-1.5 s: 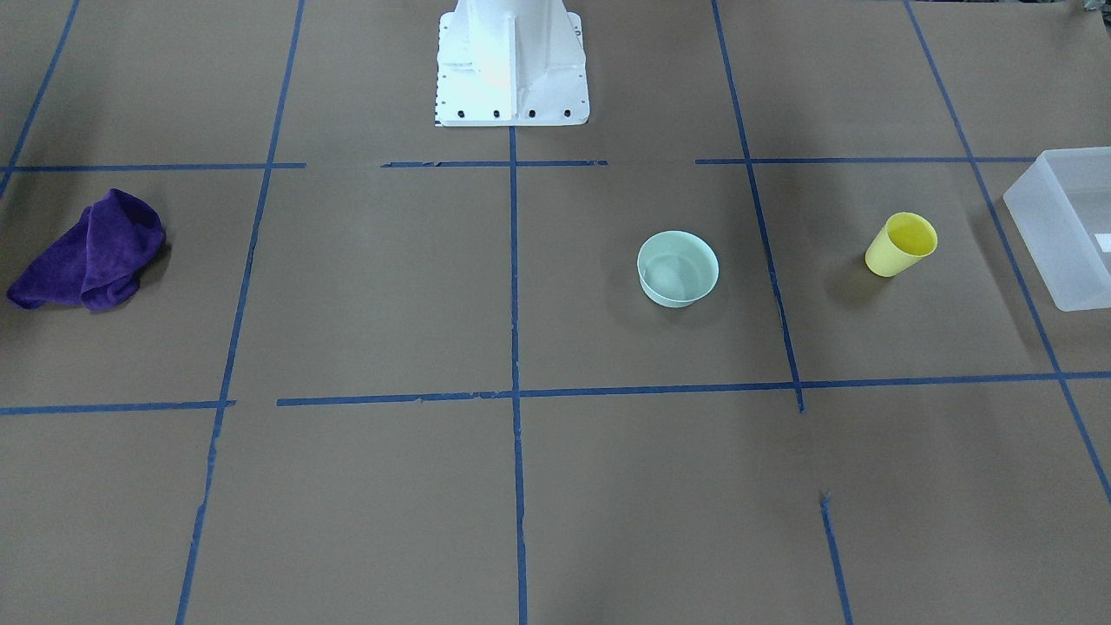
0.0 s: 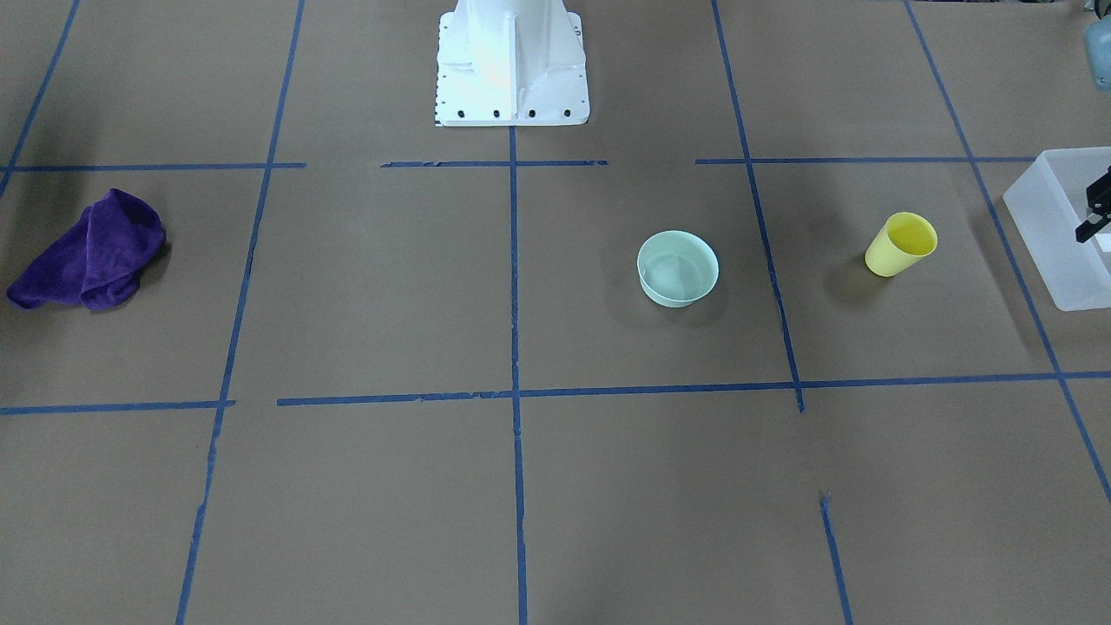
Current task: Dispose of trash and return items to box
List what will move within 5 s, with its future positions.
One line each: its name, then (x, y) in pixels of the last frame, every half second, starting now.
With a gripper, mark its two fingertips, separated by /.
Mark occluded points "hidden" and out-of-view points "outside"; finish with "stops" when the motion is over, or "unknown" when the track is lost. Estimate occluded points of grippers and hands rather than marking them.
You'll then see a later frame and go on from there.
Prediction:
yellow cup: (901, 245) (901, 245) (901, 245) (901, 245) (901, 245) (906, 238) (923, 218) (983, 205) (1102, 200) hidden hidden
robot's left gripper: outside/(1080, 248) outside/(1064, 261) (1048, 288)/(980, 266) (1004, 259)/(951, 245) (955, 256)/(917, 247) (930, 253)/(921, 251) (922, 234)/(920, 233) (1017, 213)/(1016, 212) outside outside outside

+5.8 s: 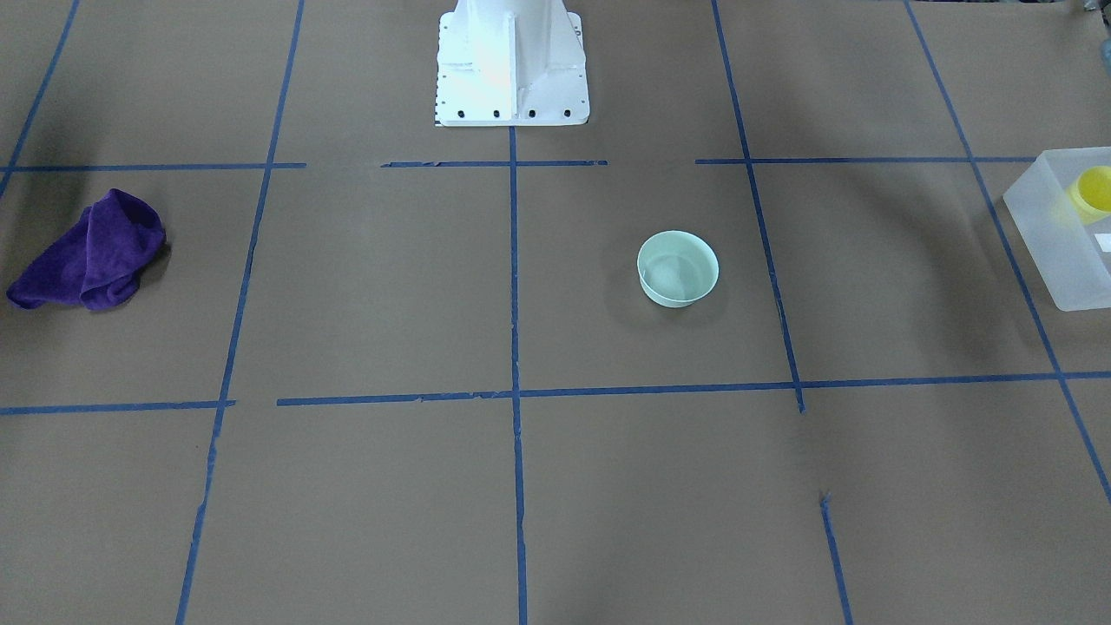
robot's left gripper: outside (1099, 211)/(1093, 207) outside/(1080, 201) outside/(1090, 210) outside outside outside stops
robot's right gripper: outside outside outside outside (40, 233)/outside (120, 226)/(54, 238) (136, 237)/(108, 243) (88, 245)/(87, 246) outside outside outside

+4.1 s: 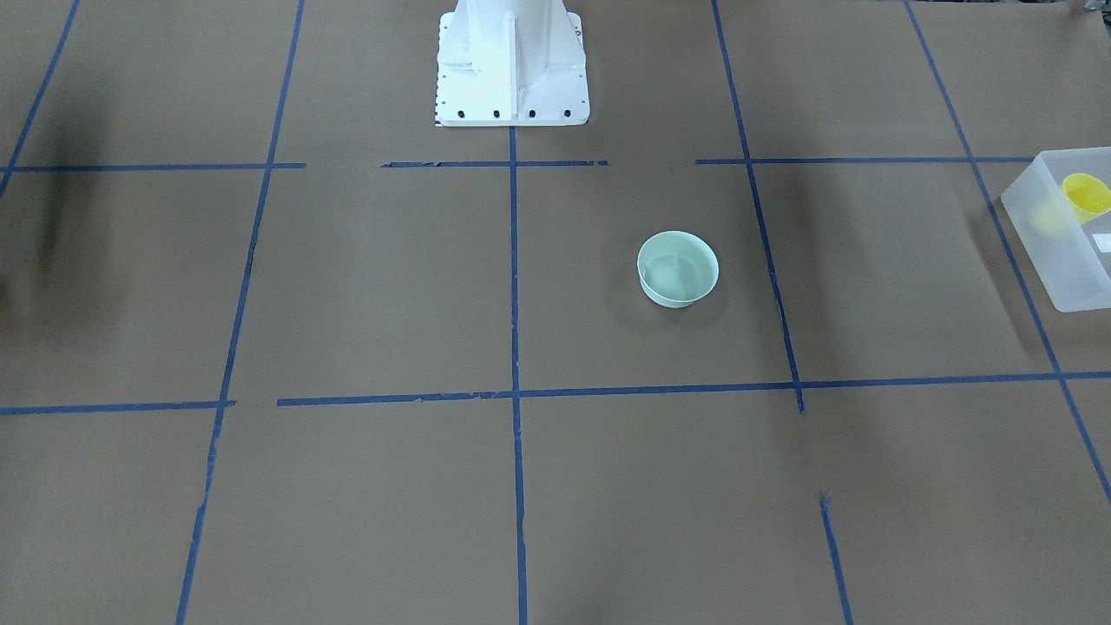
pale green bowl: (677, 269) (677, 269) (677, 269) (677, 269) (677, 269) (677, 269) (677, 269) (684, 269) (739, 265) (944, 248) hidden
robot's left gripper: outside outside outside (1072, 261)/(995, 233) (871, 254)/(809, 239) (769, 264)/(730, 265) (735, 270)/(705, 273) (706, 262)/(699, 262) (772, 264)/(771, 264) (995, 261)/(993, 260) outside

